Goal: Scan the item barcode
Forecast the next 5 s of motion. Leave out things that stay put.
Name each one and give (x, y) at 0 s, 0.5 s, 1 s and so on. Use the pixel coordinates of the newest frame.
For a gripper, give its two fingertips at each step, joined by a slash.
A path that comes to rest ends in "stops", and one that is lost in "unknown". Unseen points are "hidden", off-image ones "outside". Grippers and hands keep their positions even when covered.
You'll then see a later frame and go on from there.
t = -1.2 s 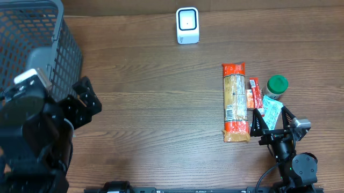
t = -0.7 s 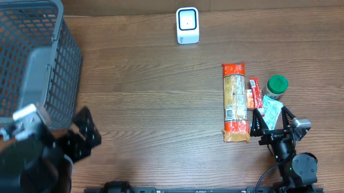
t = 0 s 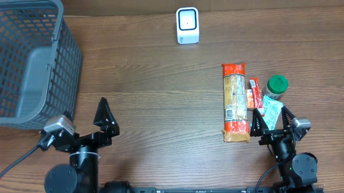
robot's left gripper: (71, 109)/(101, 98) (79, 105)/(110, 106) (98, 107)/(124, 105) (108, 115)/(133, 112) stops

